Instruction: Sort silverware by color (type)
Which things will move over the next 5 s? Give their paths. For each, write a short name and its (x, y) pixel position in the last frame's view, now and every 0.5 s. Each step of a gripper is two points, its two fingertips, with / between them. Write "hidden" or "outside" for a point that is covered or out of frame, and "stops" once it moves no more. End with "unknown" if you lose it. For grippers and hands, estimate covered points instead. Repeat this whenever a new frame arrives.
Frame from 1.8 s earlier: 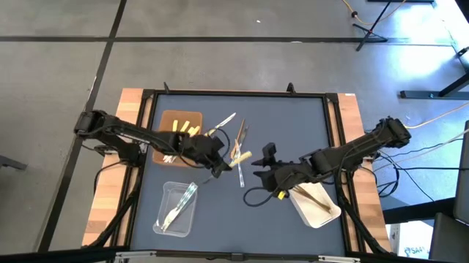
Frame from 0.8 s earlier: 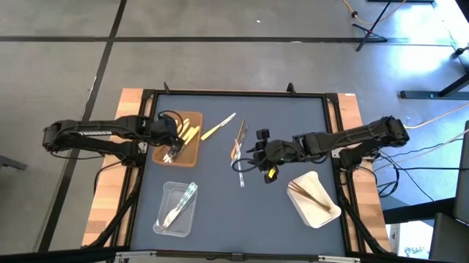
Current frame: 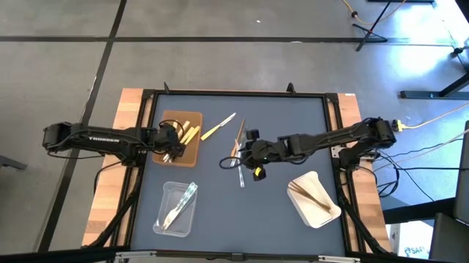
robot's left gripper: (177, 142)/(177, 142) (176, 142)/(177, 143) (176, 142)/(177, 143) (175, 141)/(179, 143) (175, 141)/(179, 143) (176, 141)/(180, 143) (176, 141)/(180, 143) (176, 141)/(180, 143) (178, 144)/(182, 146) (181, 142)/(185, 144) (184, 138)/(187, 139)
robot's right gripper: (240, 159)/(239, 151) (239, 155)/(238, 147) (240, 153)/(238, 145) (241, 150)/(239, 143) (240, 151)/(237, 145) (241, 151)/(239, 144) stops

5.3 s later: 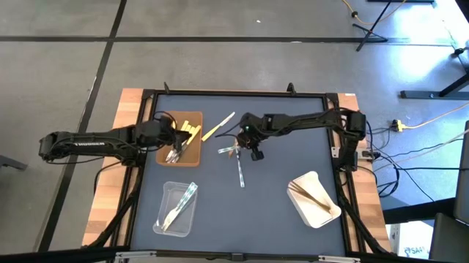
knife with blue patterned handle: (242, 146) (232, 132) (222, 121) (219, 120) (219, 122) (219, 123) (220, 125) (219, 129) (218, 131) stops
robot's left gripper: (189, 133)/(192, 135) (192, 129)/(194, 131) (197, 124)/(198, 126) (204, 120)/(206, 122) (208, 119)/(210, 121) stops
robot's right gripper: (241, 147)/(241, 147) (231, 133)/(231, 133) (219, 119)/(219, 119) (218, 118)/(218, 118) (218, 122)/(218, 122) (219, 122)/(219, 122) (219, 126)/(219, 126) (220, 127)/(220, 127) (218, 133)/(218, 133) stops

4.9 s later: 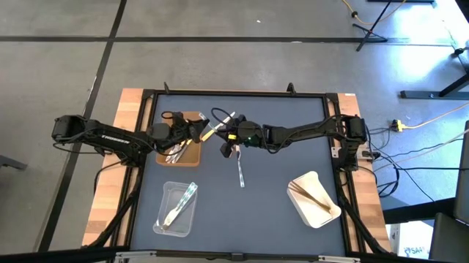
knife with blue patterned handle: (217, 132) (217, 132) (217, 134) (218, 137) (221, 156) (200, 174) (187, 192) (183, 199) (181, 204) stops
robot's left gripper: (208, 120)/(209, 120) (209, 119)/(209, 120) (209, 120)/(209, 120) (211, 125)/(211, 125) (220, 138)/(220, 139) (207, 157)/(207, 158) (198, 177)/(198, 178) (193, 195)/(193, 196) stops
robot's right gripper: (216, 133)/(216, 133) (216, 133)/(216, 132) (214, 136)/(217, 131) (228, 132)/(230, 126) (243, 131)/(245, 125) (246, 134)/(248, 128) stops

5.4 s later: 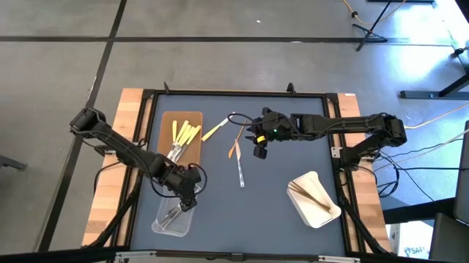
robot's left gripper: (194, 195)/(194, 196) (194, 193)/(195, 197) (193, 193)/(195, 198) (192, 195)/(194, 200) (191, 197)/(193, 202) (188, 198)/(190, 203) (194, 183)/(195, 189) (195, 181)/(196, 186) stops
robot's right gripper: (246, 137)/(247, 130) (246, 137)/(247, 130) (246, 137)/(247, 130) (245, 136)/(247, 130) (245, 136)/(247, 131) (245, 136)/(247, 131) (242, 153)/(245, 148) (240, 172)/(243, 168) stops

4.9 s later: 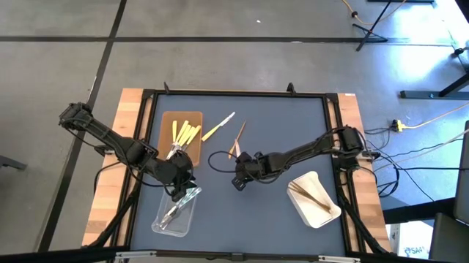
knife with blue patterned handle: (240, 164) (240, 164) (239, 164) (236, 164) (236, 165) (236, 166) (236, 167) (237, 168) (236, 168) (234, 170) (231, 176)
robot's right gripper: (238, 173)/(242, 169) (237, 174)/(241, 170) (239, 174)/(242, 170) (241, 173)/(243, 172) (242, 173)/(243, 172) (242, 174)/(243, 173) (245, 174)/(245, 174) (245, 174)/(245, 174) (245, 174)/(245, 174) (243, 172)/(243, 172) (243, 178)/(243, 178)

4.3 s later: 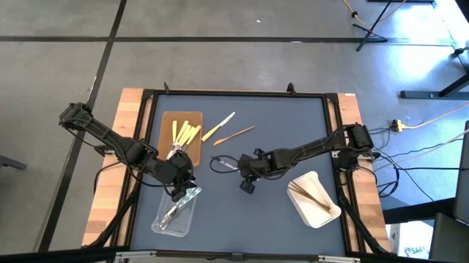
knife with blue patterned handle: (234, 168) (232, 174) (230, 179) (228, 182) (228, 184) (230, 185) (231, 186) (231, 186) (226, 184) stops
robot's left gripper: (195, 180)/(196, 186) (196, 180)/(197, 186) (202, 182)/(203, 187) (209, 172)/(210, 176) (215, 162)/(217, 166) (225, 167)/(227, 169) (232, 174)/(234, 177) (233, 178)/(235, 181) (233, 178)/(235, 181) stops

